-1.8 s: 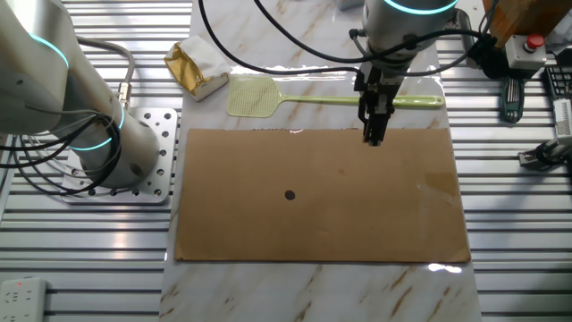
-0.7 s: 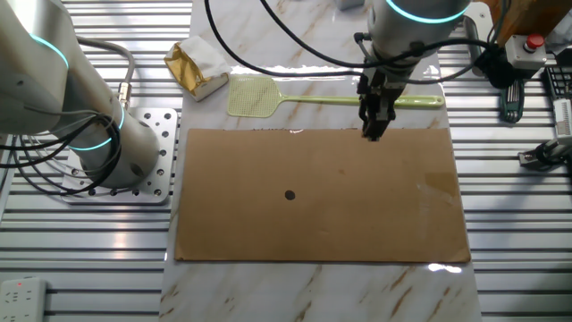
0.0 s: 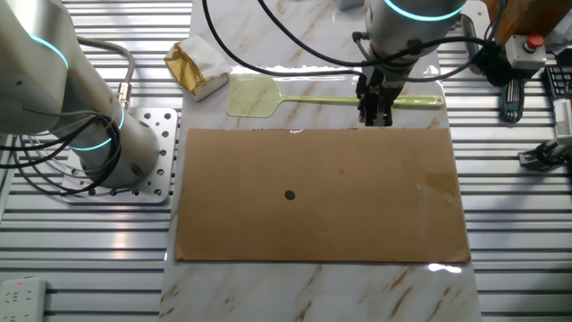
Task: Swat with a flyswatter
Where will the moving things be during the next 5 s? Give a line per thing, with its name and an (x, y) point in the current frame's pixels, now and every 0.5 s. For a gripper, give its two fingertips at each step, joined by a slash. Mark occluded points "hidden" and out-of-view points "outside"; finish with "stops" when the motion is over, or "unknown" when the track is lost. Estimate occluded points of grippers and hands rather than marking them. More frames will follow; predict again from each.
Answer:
gripper: (364, 116)/(365, 120) (364, 118)/(364, 118) (364, 117)/(364, 117) (364, 117)/(364, 117) (361, 98)/(361, 98) (354, 74)/(354, 74) (356, 85)/(356, 85) (356, 93)/(356, 93) (358, 97)/(358, 97) stops

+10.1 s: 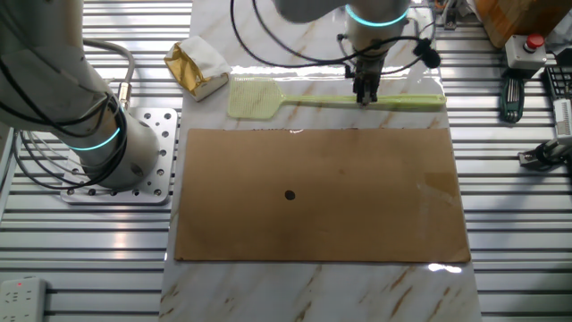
green plastic flyswatter: (337, 98) (348, 93) (356, 109) (362, 131) (364, 148) (368, 160) (368, 168) (369, 170) stops
gripper: (362, 99)/(362, 102) (374, 91)/(374, 95) (388, 107)/(388, 111) (393, 123)/(394, 128) (395, 140)/(396, 144) (399, 152)/(401, 156) (400, 158)/(401, 162) stops

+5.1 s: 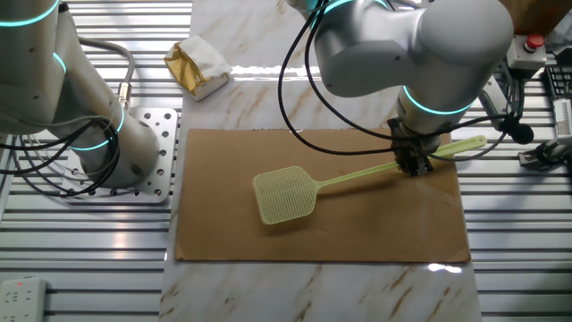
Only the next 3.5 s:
gripper: (400, 162)/(402, 166) (400, 162)/(402, 166) (400, 159)/(404, 168) (396, 151)/(407, 175) (398, 139)/(405, 162) (401, 129)/(400, 140) (383, 109)/(379, 125) (378, 104)/(376, 120)

